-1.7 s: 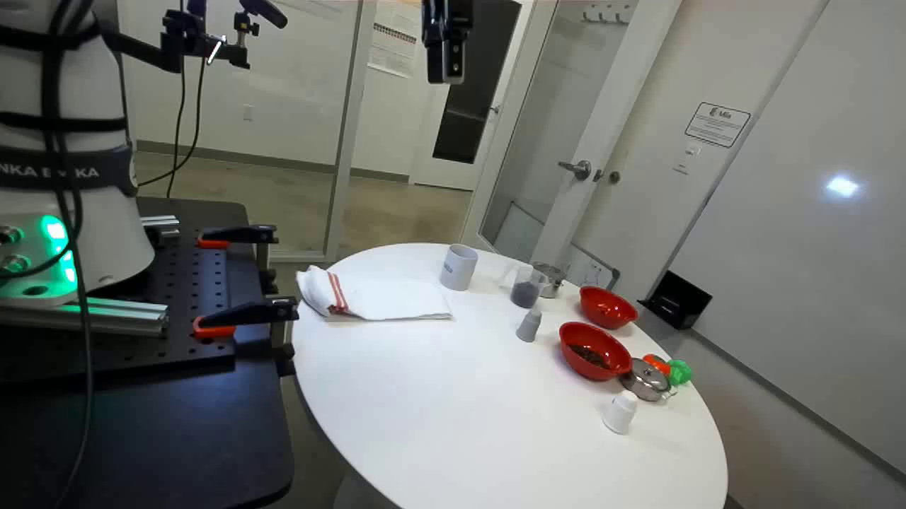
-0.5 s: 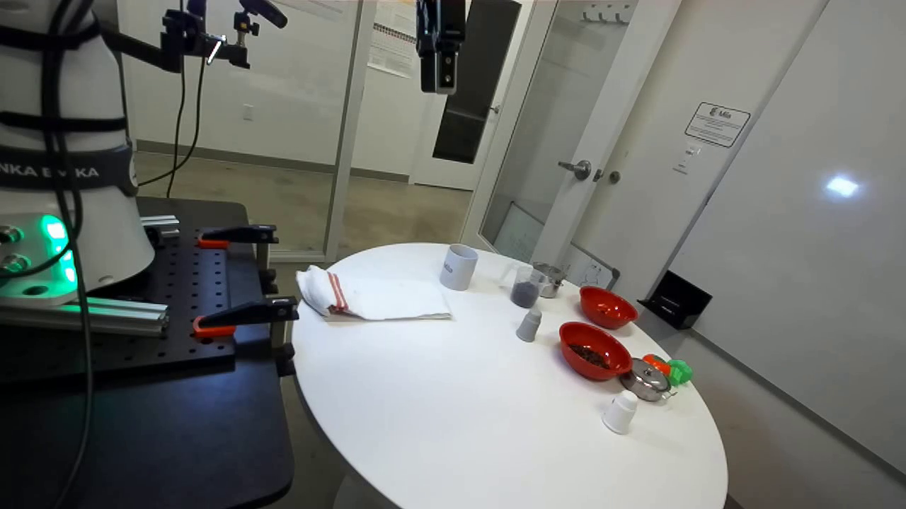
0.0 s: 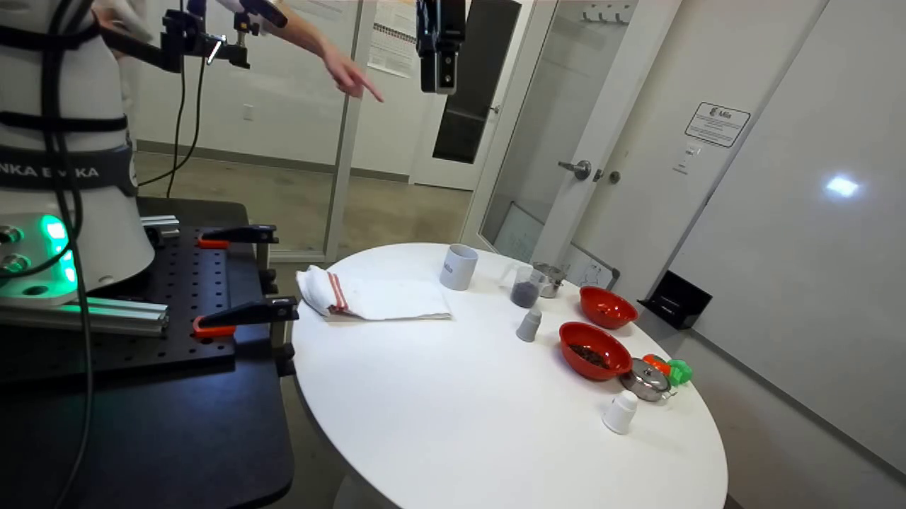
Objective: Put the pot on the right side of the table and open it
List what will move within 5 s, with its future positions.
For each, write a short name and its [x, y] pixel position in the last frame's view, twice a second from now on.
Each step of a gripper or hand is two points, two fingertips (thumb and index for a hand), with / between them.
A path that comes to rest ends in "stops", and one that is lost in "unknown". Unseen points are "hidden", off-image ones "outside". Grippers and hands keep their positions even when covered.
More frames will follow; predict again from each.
small steel pot: [546, 281] [545, 281] [544, 281] [536, 290] [515, 315] [493, 341] [480, 356] stops
round steel pot lid: [549, 270] [548, 270] [546, 270] [538, 278] [517, 302] [495, 326] [483, 341] stops
human hand on the left: outside outside outside [388, 108]/[404, 139] [358, 89]/[376, 120] [328, 71]/[348, 101] [310, 59]/[331, 89] outside outside outside outside
human hand on the right: [353, 91]/[382, 100] [419, 156]/[444, 163] [486, 221]/[505, 227] [510, 250]/[525, 255] [449, 209]/[459, 215] [388, 167]/[393, 174] [299, 146]/[303, 155] [177, 152]/[184, 162] [127, 143]/[132, 151] outside outside
gripper: [451, 95]/[435, 94] [451, 95]/[435, 94] [451, 95]/[435, 94] [451, 95]/[435, 94] [451, 95]/[435, 94] [451, 95]/[435, 94] [451, 95]/[435, 94] [451, 95]/[435, 94] [451, 95]/[435, 94] [456, 91]/[438, 90] [463, 124]/[441, 117]

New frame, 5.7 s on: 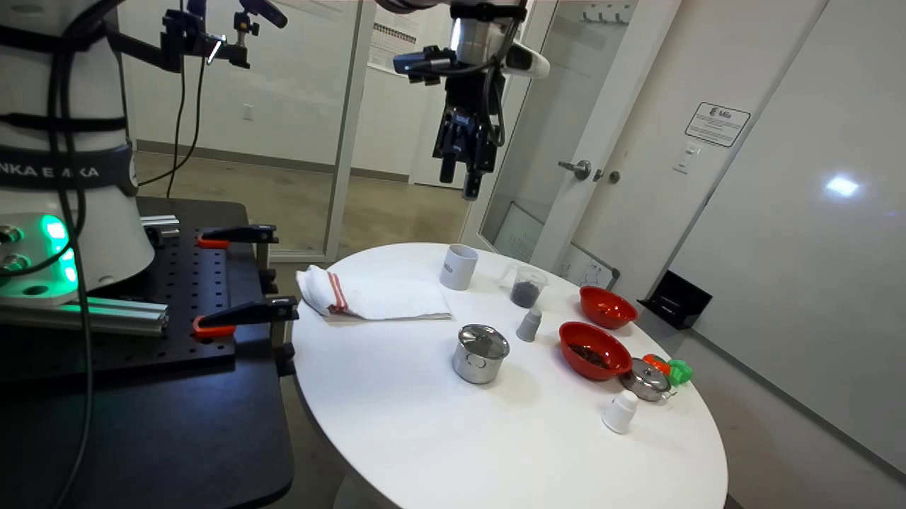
round steel pot lid: [483, 341] [483, 341] [483, 341] [483, 341] [483, 341] [483, 341] [483, 341] [483, 341] [483, 341] [485, 330] [488, 317]
gripper: [472, 200]/[449, 184] [474, 229]/[453, 211] [471, 238]/[451, 218] [484, 253]/[468, 233] [481, 290]/[464, 268] [487, 316]/[468, 292] [491, 335]/[471, 309] [503, 347]/[481, 319] [503, 350]/[481, 322] [493, 350]/[483, 337] [487, 336]/[486, 335]

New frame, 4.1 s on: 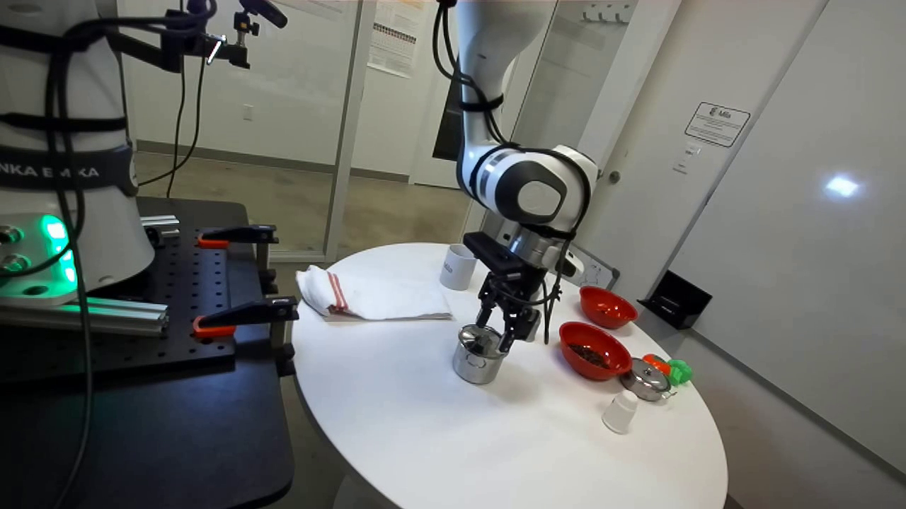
round steel pot lid: [483, 341] [486, 327] [489, 313] [491, 301] [490, 320] [489, 339] [479, 358] [444, 375] [431, 386] stops
gripper: [501, 351]/[481, 326] [491, 349]/[484, 340] [487, 328]/[487, 327] [493, 298]/[493, 297] [502, 312]/[501, 311] [511, 348]/[511, 347] [479, 354]/[479, 353] [447, 372]/[447, 371] [430, 383]/[430, 383] [437, 388]/[437, 388] [438, 385]/[438, 382]

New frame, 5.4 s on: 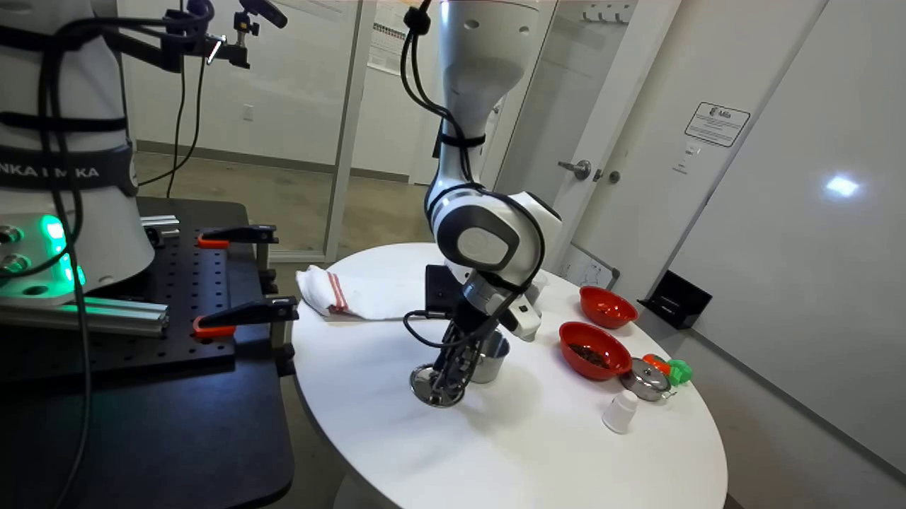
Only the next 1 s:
gripper: [439, 388]/[438, 371] [465, 358]/[458, 326] [471, 300]/[454, 270]

